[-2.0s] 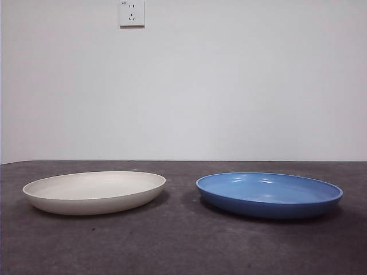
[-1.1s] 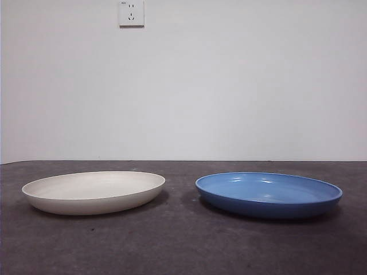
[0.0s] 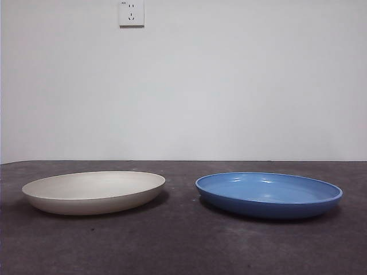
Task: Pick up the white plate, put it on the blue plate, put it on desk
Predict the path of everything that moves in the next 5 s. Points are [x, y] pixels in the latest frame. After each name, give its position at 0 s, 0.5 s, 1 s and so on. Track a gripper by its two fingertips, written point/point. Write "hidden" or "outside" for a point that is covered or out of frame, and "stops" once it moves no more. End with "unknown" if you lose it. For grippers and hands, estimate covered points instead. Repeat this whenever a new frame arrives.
white plate: [94, 192] [94, 192] [94, 192] [94, 192] [94, 192] [94, 192] [94, 192] [94, 192] [94, 192] [101, 177] [138, 107]
left gripper: outside outside outside outside [4, 84]/[53, 61] [23, 144]/[70, 128] [21, 176]/[66, 163] [25, 192]/[61, 183] [33, 190]/[49, 189] [38, 168]/[52, 169] [77, 107]/[87, 106]

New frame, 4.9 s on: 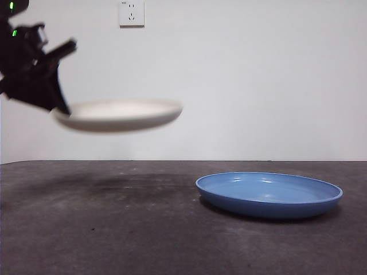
white plate: [118, 115] [187, 87] [237, 132] [265, 169] [267, 183] stops
left gripper: [58, 114]/[69, 114] [123, 90]/[132, 87] [172, 129]/[179, 127] [196, 162]/[203, 162] [193, 175]/[219, 169] [183, 117]/[217, 103] [115, 46]/[150, 24] outside outside outside outside
right gripper: outside outside outside outside outside outside outside outside [333, 91]/[366, 110] [315, 141]/[365, 160] [305, 178]/[347, 194]

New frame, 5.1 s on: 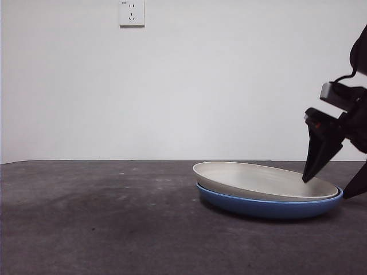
white plate: [265, 184] [265, 184] [265, 184] [266, 182] [261, 146] [232, 123] [202, 134] [184, 164] [178, 177] [180, 181] [181, 182]
blue plate: [269, 195] [269, 195] [269, 195] [270, 192] [264, 157] [236, 135] [205, 145] [188, 175] [182, 188] [183, 192] [183, 192]
right gripper: [304, 182]/[344, 198] [314, 190]/[339, 197] [321, 194]/[336, 195] [321, 185]/[336, 184] [316, 150]/[330, 149] [289, 129]/[301, 128] [258, 137]/[269, 136] [240, 164]/[249, 163] [235, 178]/[244, 178] [227, 176]/[249, 184] [239, 115]/[261, 125]

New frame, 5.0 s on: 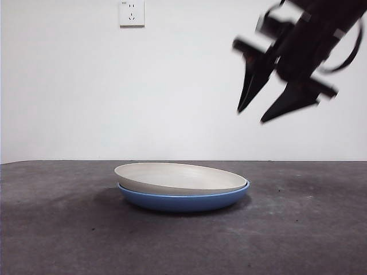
right gripper: [239, 112]/[261, 122] [275, 40]/[299, 60] [312, 5]/[338, 22] [327, 0]/[353, 13] [324, 0]/[350, 5] [322, 0]/[348, 0] stops

